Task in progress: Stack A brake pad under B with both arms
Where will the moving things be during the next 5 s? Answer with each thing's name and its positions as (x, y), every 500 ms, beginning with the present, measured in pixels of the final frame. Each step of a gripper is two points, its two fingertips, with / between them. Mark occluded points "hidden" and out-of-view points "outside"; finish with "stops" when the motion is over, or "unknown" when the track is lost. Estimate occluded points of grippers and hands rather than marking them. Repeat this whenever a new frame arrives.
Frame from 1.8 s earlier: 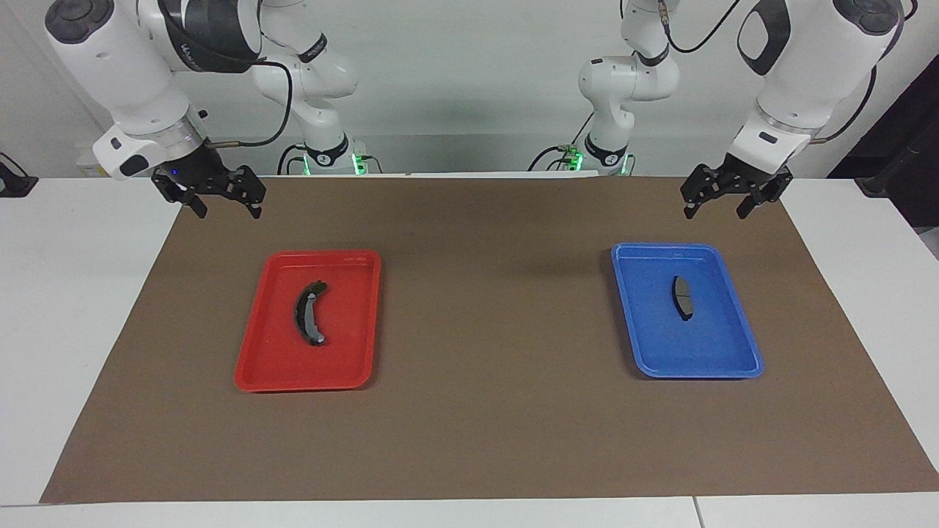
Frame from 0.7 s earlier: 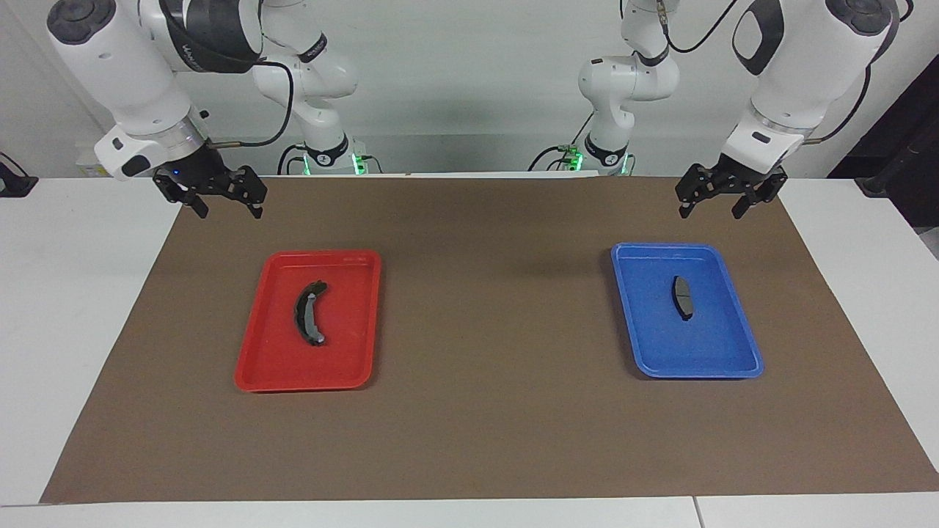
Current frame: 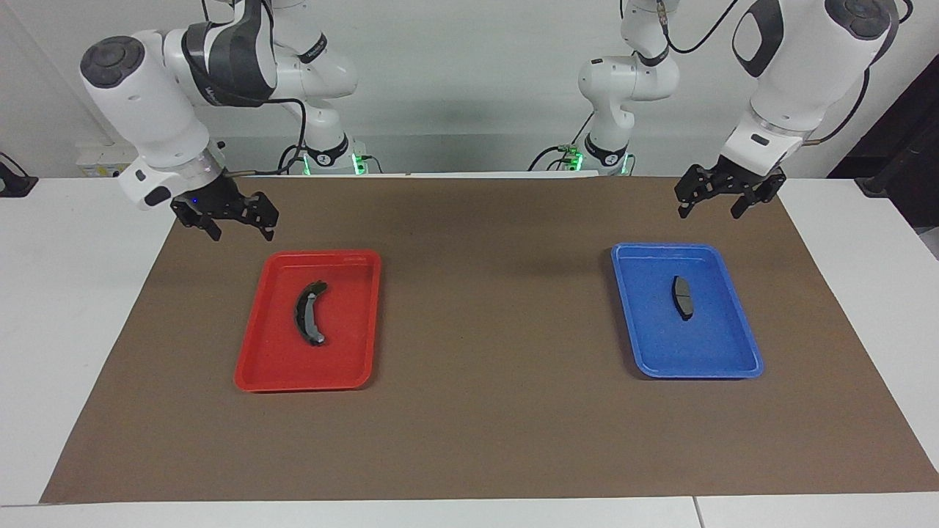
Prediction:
long curved brake shoe: (310, 314) (310, 314) (310, 314) (310, 314) (310, 314) (309, 314) (306, 314) (300, 311) (277, 290) (267, 276) (264, 274)
small dark brake pad: (682, 298) (682, 298) (682, 298) (682, 298) (682, 298) (683, 298) (685, 297) (673, 293) (564, 269) (502, 272) (470, 287)
robot's left gripper: (686, 214)/(735, 214) (691, 216)/(739, 216) (683, 258)/(726, 258) (669, 289)/(709, 289) (665, 297)/(702, 297) (672, 299)/(690, 299) (679, 298)/(695, 299) (663, 292)/(682, 291) (550, 267)/(568, 265) (489, 270)/(507, 268) (457, 292)/(474, 290)
robot's right gripper: (220, 236)/(268, 237) (256, 278)/(301, 277) (273, 304)/(314, 303) (280, 311)/(318, 308) (286, 314)/(318, 310) (290, 314)/(315, 311) (294, 314)/(312, 312) (287, 311)/(306, 308) (265, 285)/(286, 282) (251, 266)/(273, 263) (252, 267)/(274, 265)

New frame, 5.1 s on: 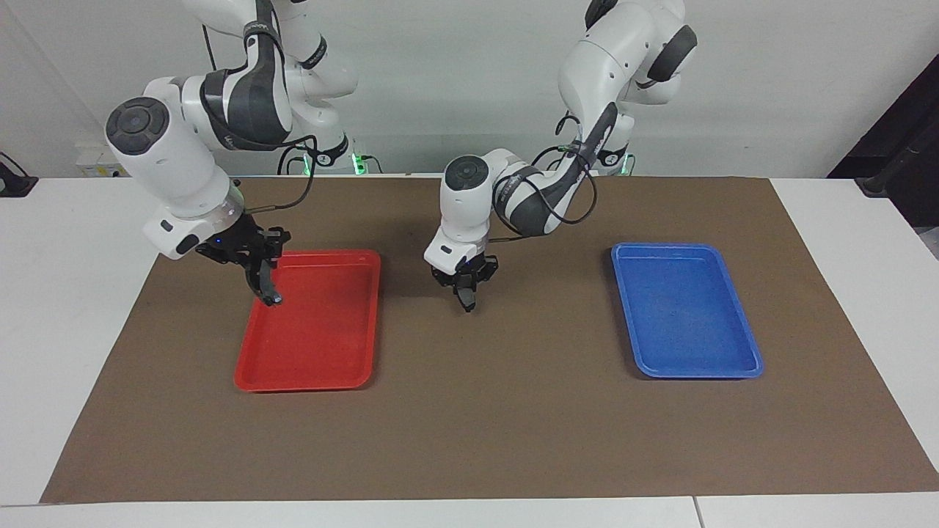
long curved brake shoe: (264, 274) (261, 274) (261, 274) (262, 274) (293, 270) (406, 268) (459, 295) stops
robot's left gripper: (455, 293)/(471, 291) (449, 298)/(465, 296) (452, 305)/(470, 302) (462, 318)/(491, 312) (506, 292)/(546, 285) (617, 244)/(668, 240) (694, 209)/(746, 209) (689, 219)/(740, 221) stops
robot's right gripper: (251, 267)/(273, 265) (249, 268)/(271, 265) (249, 268)/(271, 265) (249, 268)/(271, 265) (276, 266)/(298, 262) (390, 266)/(410, 262) (443, 297)/(461, 293) stops

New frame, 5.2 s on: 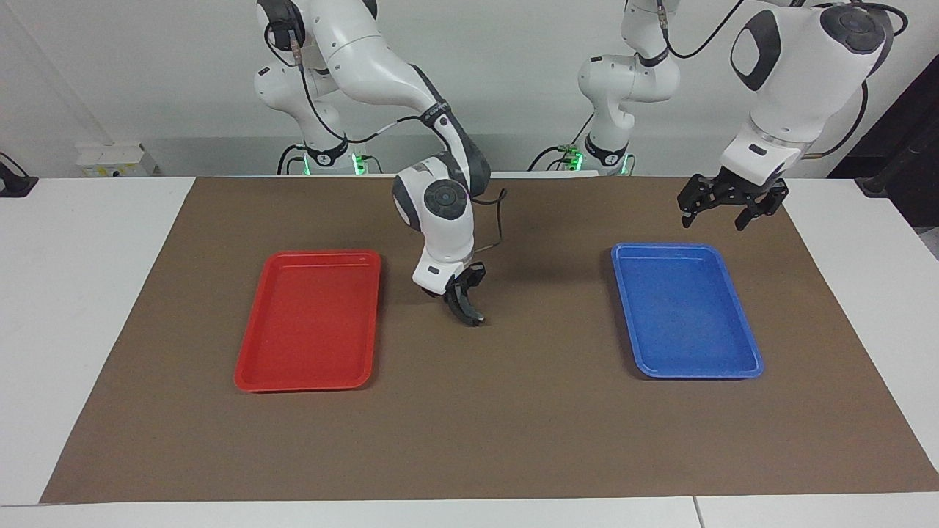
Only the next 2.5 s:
robot's right gripper: (446, 299)/(462, 294) (436, 299)/(474, 289) (372, 279)/(417, 273) (270, 230)/(319, 231) (216, 217)/(266, 217) (201, 216)/(253, 218)

